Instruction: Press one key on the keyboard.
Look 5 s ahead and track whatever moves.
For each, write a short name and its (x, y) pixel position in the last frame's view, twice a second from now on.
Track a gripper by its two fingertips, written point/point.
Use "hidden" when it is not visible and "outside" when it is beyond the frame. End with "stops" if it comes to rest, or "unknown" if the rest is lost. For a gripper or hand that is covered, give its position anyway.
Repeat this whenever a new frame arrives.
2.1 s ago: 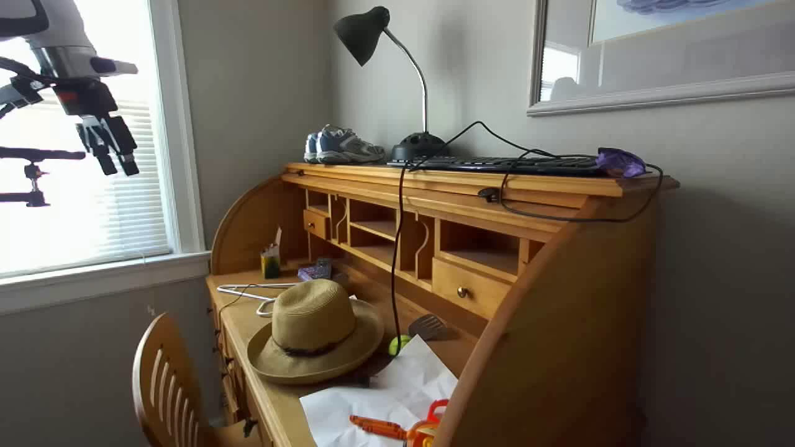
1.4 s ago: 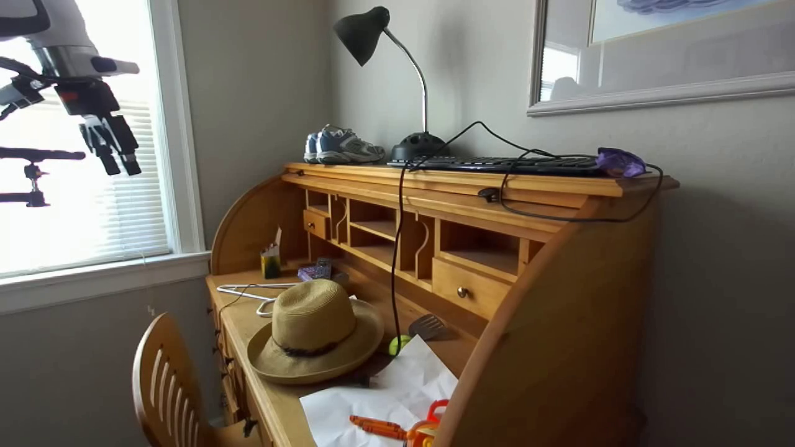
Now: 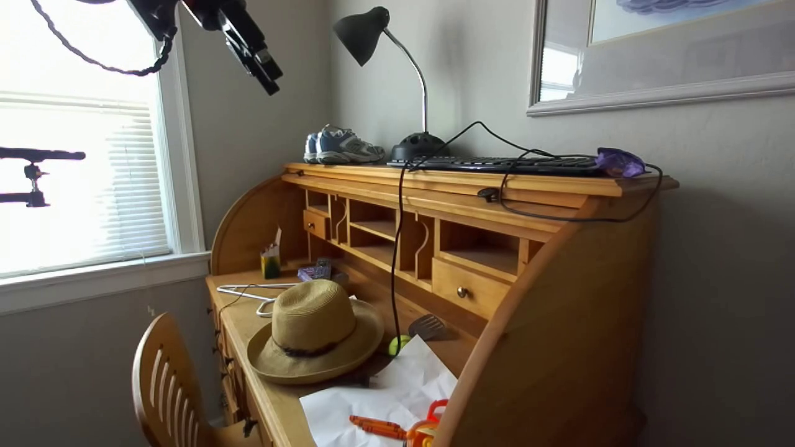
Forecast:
gripper: (279, 79)/(276, 94) (302, 54)/(295, 73) (302, 54)/(295, 73) (312, 44)/(304, 65) (352, 23)/(340, 45) (391, 46)/(383, 55) (427, 56)/(427, 56) (450, 67)/(450, 67) (454, 82)/(454, 82) (473, 107)/(473, 107) (484, 125)/(484, 125)

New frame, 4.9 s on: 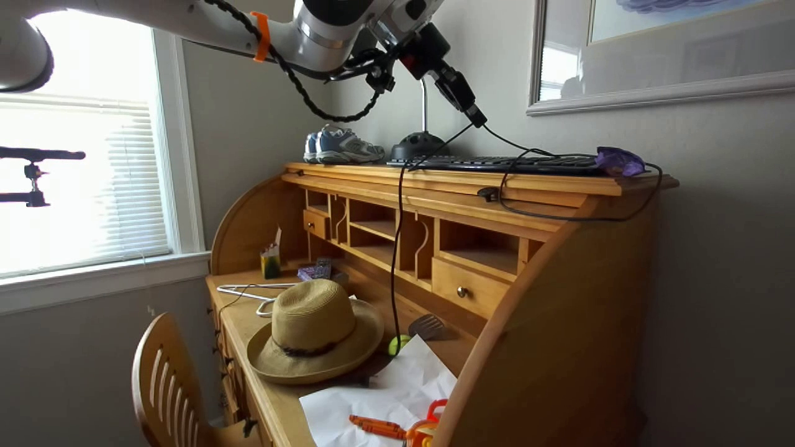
gripper: (483, 123)/(483, 123) (495, 134)/(495, 134) (497, 137)/(497, 137) (496, 144)/(496, 144) (496, 153)/(496, 153) (501, 154)/(500, 154) (504, 156)/(504, 156) (505, 157)/(505, 157) (505, 157)/(505, 157) (506, 136)/(506, 136) (483, 100)/(483, 100)

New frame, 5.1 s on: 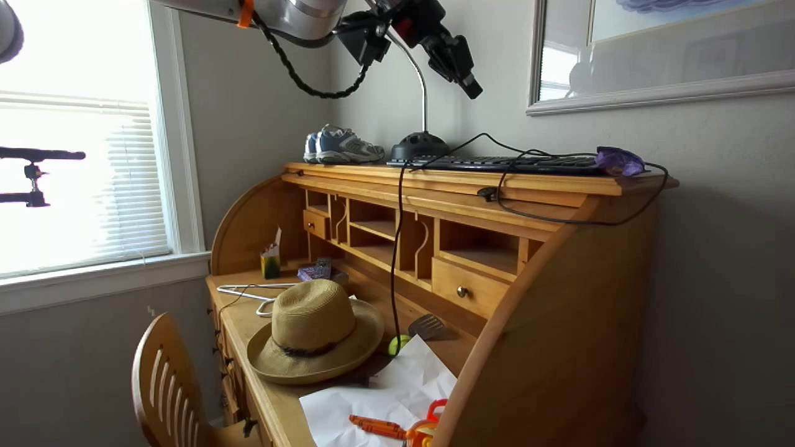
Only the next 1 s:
gripper: (479, 95)/(479, 95) (438, 76)/(438, 76) (413, 79)/(402, 84)

